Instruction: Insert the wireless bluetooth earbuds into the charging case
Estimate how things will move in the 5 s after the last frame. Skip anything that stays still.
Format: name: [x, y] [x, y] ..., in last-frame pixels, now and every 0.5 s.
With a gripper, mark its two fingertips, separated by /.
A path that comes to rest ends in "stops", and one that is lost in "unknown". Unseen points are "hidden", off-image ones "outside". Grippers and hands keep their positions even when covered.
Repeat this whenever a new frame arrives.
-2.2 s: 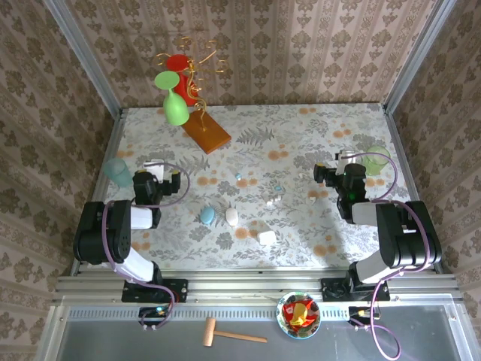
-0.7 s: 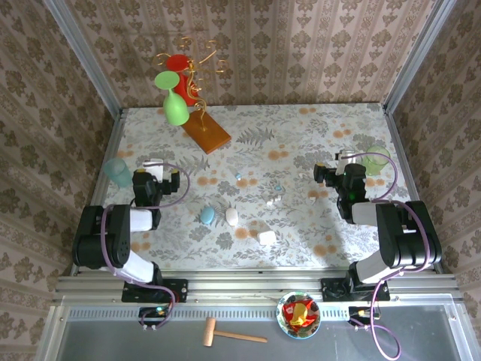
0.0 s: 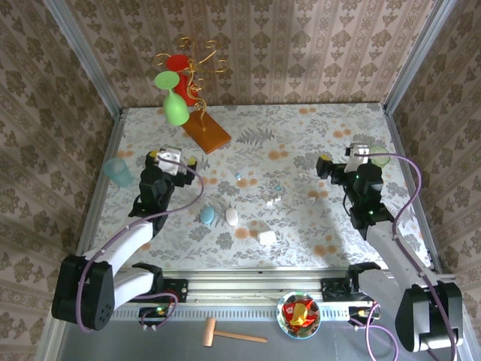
white oval charging case: [232, 217] [232, 217] [232, 217] [233, 217] [234, 218] [234, 218] hidden hidden hidden [240, 214] [242, 209]
robot's left gripper: [161, 152]/[189, 158] [181, 160]/[208, 169] [178, 163]/[205, 171] [174, 165]/[201, 173] [174, 166]/[201, 173] [175, 168]/[202, 175] stops
robot's right gripper: [323, 156]/[351, 156] [264, 192]/[287, 179] [228, 224]/[249, 208] [225, 222]/[247, 209] [238, 215]/[259, 204] [241, 212]/[262, 201] [225, 221]/[245, 209] [240, 219]/[261, 209] [241, 211]/[256, 199] [243, 221]/[251, 209] [244, 219]/[249, 212]

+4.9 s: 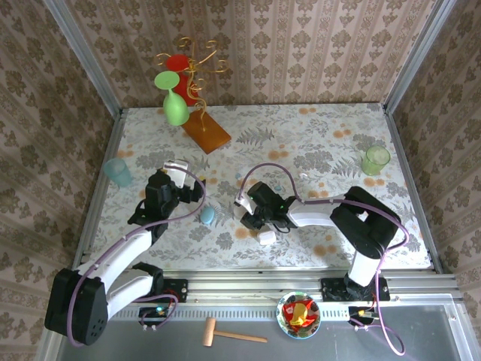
white oval charging case: [240, 213] [247, 196] [256, 193] [250, 202] [249, 201] [250, 199] [251, 199] [251, 199] [251, 198] [249, 197] [245, 188]
robot's left gripper: [173, 170]/[200, 177] [199, 172]/[219, 189] [241, 185]/[245, 213] [252, 200]/[251, 218] [252, 200]/[252, 213] [253, 198]/[252, 211] [252, 199]/[252, 208] [253, 199]/[252, 209] [251, 197]/[251, 206] [251, 200]/[250, 210] [245, 188]/[246, 198]
robot's right gripper: [244, 219]/[249, 212] [250, 203]/[254, 196] [258, 201]/[261, 194] [255, 209]/[257, 202] [254, 209]/[256, 202] [255, 208]/[257, 200] [256, 208]/[257, 200] [256, 210]/[260, 194] [257, 202]/[263, 187] [258, 194]/[265, 178] [267, 189]/[279, 171]

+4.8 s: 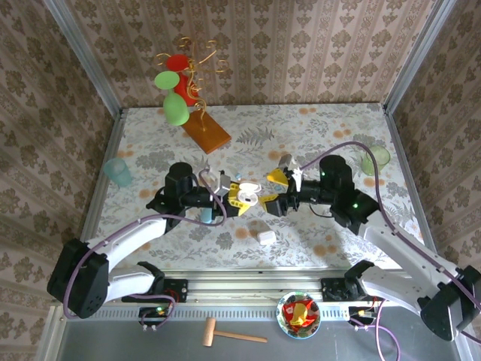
white oval charging case: [248, 194] [241, 178] [230, 171] [218, 161] [212, 158] stops
robot's left gripper: [248, 195]/[248, 205] [241, 180]/[243, 189] [230, 172]/[234, 180] [218, 163]/[223, 171] [212, 161]/[218, 168] stops
robot's right gripper: [260, 198]/[268, 178] [287, 173]/[305, 167] [272, 194]/[288, 184] [271, 202]/[277, 192] [266, 206]/[270, 197] [268, 205]/[271, 198] [269, 200]/[272, 195] [271, 199]/[273, 197] [274, 196]/[275, 195] stops

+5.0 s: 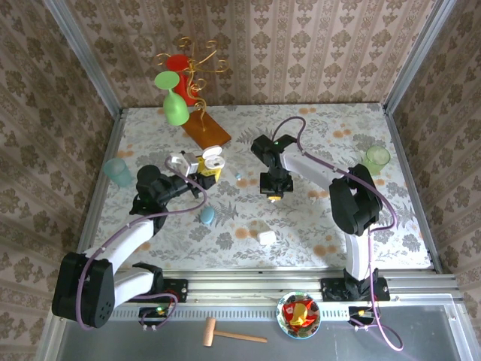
white oval charging case: [213, 158] [215, 160] [217, 163] [212, 160] [204, 156] [201, 153] stops
white earbud: [272, 201] [250, 218] [234, 227] [229, 227] [229, 227] [229, 227] [229, 227] [228, 226] stops
robot's left gripper: [214, 161]/[219, 168] [214, 162]/[219, 170] [218, 167]/[223, 174] [212, 163]/[217, 170] [205, 159]/[211, 165] [201, 157]/[208, 163] stops
robot's right gripper: [274, 197]/[274, 197] [274, 205]/[274, 205] [271, 203]/[273, 203] [257, 199]/[271, 200] [247, 203]/[272, 200] [224, 218]/[239, 221] [217, 231]/[232, 235] [220, 215]/[232, 219] [224, 220]/[233, 224] [223, 222]/[229, 224] [224, 221]/[227, 222]

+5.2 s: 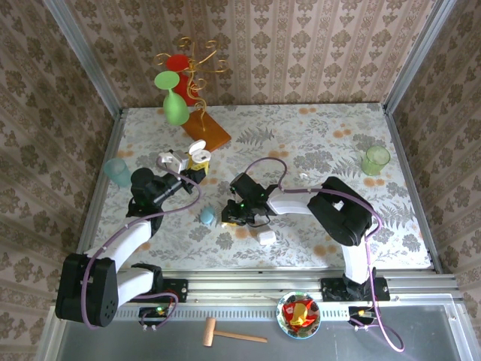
white oval charging case: [200, 152] [207, 156] [228, 172] [231, 173] [235, 174] [236, 174] [236, 173] [235, 170] [234, 169] stops
white earbud: [225, 225] [240, 212] hidden hidden hidden hidden hidden hidden hidden [229, 170] [229, 170]
robot's left gripper: [200, 155]/[206, 161] [207, 159]/[213, 165] [226, 172]/[231, 180] [234, 175]/[239, 183] [237, 174]/[241, 182] [237, 174]/[241, 182] [237, 173]/[242, 181] [235, 168]/[240, 176] stops
robot's right gripper: [224, 220]/[227, 221] [243, 205]/[247, 205] [249, 181]/[253, 181] [239, 172]/[243, 172] [234, 174]/[237, 174] [235, 173]/[238, 173] [233, 175]/[241, 175] [251, 175]/[266, 174] [277, 183]/[287, 185] [279, 193]/[283, 196] [278, 195]/[281, 197]

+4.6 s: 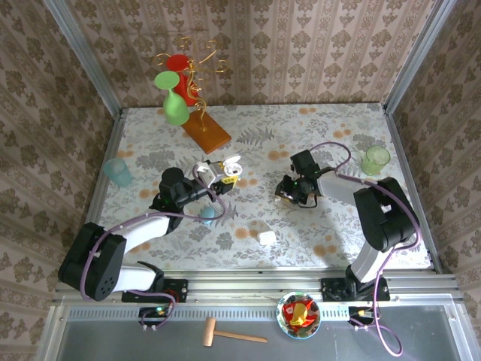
white oval charging case: [232, 167] [232, 167] [232, 167] [234, 169] [235, 173] stops
white earbud: [229, 170] [229, 170] [229, 170] [231, 172] [232, 176] [233, 178] stops
white earbud: [278, 198] [277, 198] [277, 198] [280, 200] hidden [243, 178] hidden hidden hidden hidden [243, 178]
robot's left gripper: [231, 167]/[236, 175] [231, 167]/[236, 175] [231, 167]/[236, 175] [233, 169]/[238, 177] [234, 174]/[238, 182] [237, 176]/[241, 184] stops
robot's right gripper: [278, 194]/[282, 196] [277, 195]/[280, 197] [277, 196]/[280, 198] [279, 192]/[282, 193] [255, 175]/[258, 174] [247, 173]/[250, 171] [246, 174]/[249, 172] [243, 176]/[247, 173] [239, 178]/[248, 172] [236, 160]/[258, 152] [232, 165]/[255, 161]

